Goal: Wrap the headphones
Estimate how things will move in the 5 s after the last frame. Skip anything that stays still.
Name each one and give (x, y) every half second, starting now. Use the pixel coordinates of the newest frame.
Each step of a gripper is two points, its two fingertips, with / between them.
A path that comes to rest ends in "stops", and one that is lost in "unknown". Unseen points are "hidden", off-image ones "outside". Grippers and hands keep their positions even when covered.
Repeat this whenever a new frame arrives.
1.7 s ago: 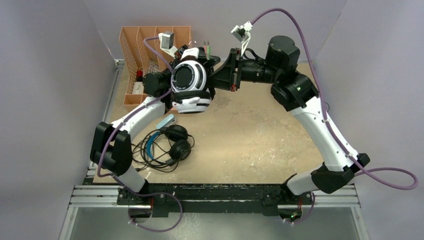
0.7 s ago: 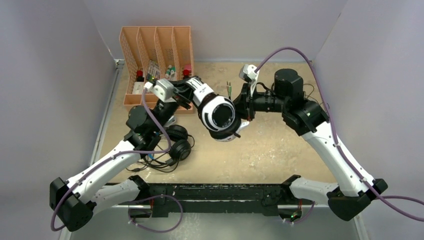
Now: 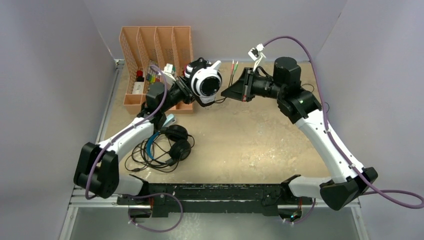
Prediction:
white and black headphones: (203, 81) (199, 82) (195, 84) (192, 79) (192, 77) (193, 77) (195, 79) (203, 89) (206, 108) (205, 111) (198, 110)
robot's left gripper: (207, 88)/(207, 87) (210, 83)/(210, 82) (211, 85)/(211, 84) (211, 73)/(211, 73) (212, 77)/(212, 76) (216, 78)/(216, 78) (217, 78)/(217, 78) (206, 59)/(207, 60) (203, 57)/(204, 59) (197, 57)/(199, 59) (187, 59)/(189, 61)
robot's right gripper: (222, 93)/(222, 93) (220, 80)/(221, 80) (220, 74)/(220, 74) (219, 89)/(219, 89) (213, 90)/(213, 90) (200, 81)/(200, 81) (193, 82)/(193, 82) (199, 95)/(199, 95) (208, 104)/(207, 100) (211, 105)/(209, 96) (229, 79)/(239, 66)

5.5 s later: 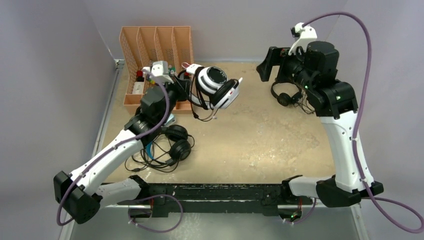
white and black headphones: (211, 87) (215, 101) (217, 85) (216, 80) (210, 82) (207, 84) (206, 85) (205, 87) (204, 92) (206, 103) hidden
robot's left gripper: (189, 80)/(190, 80) (187, 108)/(189, 107) (191, 97)/(192, 96) (191, 99)/(192, 98) (185, 101)/(187, 100) (184, 108)/(185, 106) (183, 110)/(184, 109) (184, 114)/(185, 113) (182, 115)/(185, 112) (166, 105)/(178, 94) (168, 94)/(181, 89)
robot's right gripper: (259, 66)/(282, 64) (256, 89)/(277, 85) (212, 124)/(224, 114) (211, 108)/(217, 104) (218, 113)/(229, 104) (203, 117)/(207, 95) (201, 112)/(198, 95) (198, 107)/(195, 97) (196, 107)/(195, 103) (206, 113)/(205, 107) (219, 106)/(221, 100)

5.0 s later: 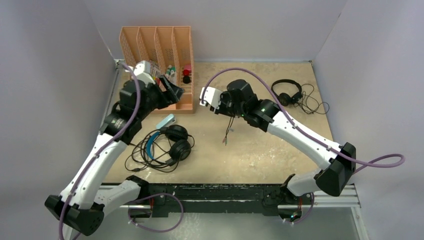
white and black headphones: hidden hidden (227, 108) (223, 117) (224, 129) (221, 132) (223, 129) (220, 127) (217, 125) stops
robot's left gripper: (171, 94)/(184, 90) (218, 121)/(231, 129) (224, 121)/(233, 127) (225, 127)/(225, 128) (222, 122)/(223, 123) (215, 126)/(216, 126) (220, 121)/(221, 121) (223, 119)/(223, 119) (216, 116)/(220, 119) (210, 113)/(216, 117) (204, 112)/(211, 116)
robot's right gripper: (219, 105)/(221, 99) (224, 104)/(227, 98) (223, 106)/(225, 100) (222, 111)/(225, 107) (222, 111)/(224, 112) (221, 113)/(229, 116) (238, 102)/(251, 105) (241, 108)/(255, 110) stops

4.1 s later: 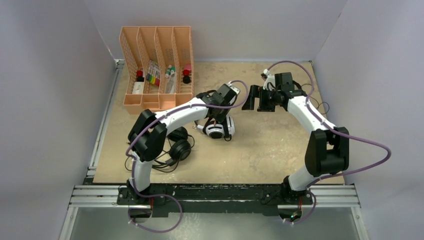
white and black headphones: (217, 125) (217, 125) (217, 125) (216, 124) (215, 123) (214, 122) (215, 122) (215, 124) (216, 123) (216, 121) (224, 106)
robot's left gripper: (215, 114)/(220, 117) (208, 113)/(214, 117) (204, 110)/(213, 114) (187, 108)/(203, 110) (189, 107)/(204, 108) (196, 103)/(209, 102) (205, 99)/(216, 98) (209, 107)/(217, 105) (216, 109)/(224, 106) (205, 109)/(217, 106) (189, 92)/(205, 89)
robot's right gripper: (243, 108)/(257, 110) (243, 110)/(257, 111) (243, 111)/(257, 112) (227, 117)/(241, 114) (226, 123)/(234, 120) (230, 123)/(237, 120) (230, 123)/(237, 120) (231, 123)/(237, 120) (231, 123)/(238, 120) (232, 122)/(239, 119) (240, 110)/(247, 108)

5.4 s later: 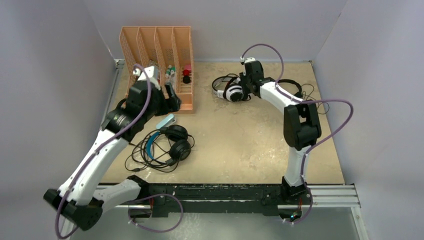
black headphones with thin cable: (286, 93) (286, 93) (286, 93) (286, 93) (282, 91) (237, 115) (222, 127) (218, 123) (201, 102) (194, 84) (188, 67)
robot's left gripper: (164, 104)/(181, 101) (159, 118)/(175, 114) (162, 118)/(177, 115) (161, 120)/(176, 117) (166, 118)/(182, 115) (184, 109)/(201, 106) (196, 117)/(205, 117) (194, 120)/(195, 120) (173, 101)/(174, 101) (163, 72)/(165, 72) (166, 65)/(167, 64)
robot's right gripper: (245, 89)/(251, 88) (242, 78)/(260, 73) (295, 79)/(314, 83) (293, 89)/(305, 93) (298, 94)/(302, 96) (242, 103)/(245, 102) (227, 114)/(231, 112) (222, 115)/(233, 107) (240, 111)/(255, 104) (227, 117)/(234, 111) (217, 106)/(220, 101)

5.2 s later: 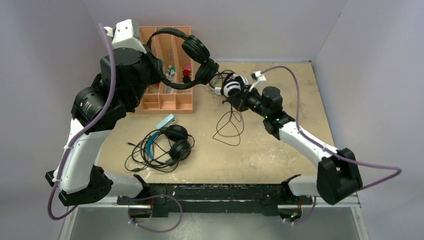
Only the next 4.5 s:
black headphones with thin cable: (185, 58) (116, 57) (176, 59) (196, 66) (191, 67) (193, 67) (199, 83) (211, 97) (226, 103) (213, 62)
robot's left gripper: (159, 60)/(161, 60) (85, 63)/(86, 62) (155, 64)/(157, 63) (172, 71)/(173, 70) (165, 73)/(166, 73) (173, 74)/(174, 74) (188, 83)/(189, 82) (209, 118)/(210, 118) (225, 103)/(226, 104) (203, 61)/(205, 60)
robot's right gripper: (227, 98)/(228, 98) (282, 106)/(297, 111) (230, 113)/(243, 103) (239, 103)/(255, 94) (252, 107)/(268, 97) (227, 128)/(234, 114) (237, 99)/(239, 97) (243, 57)/(243, 57) (214, 86)/(214, 85) (212, 103)/(212, 103)

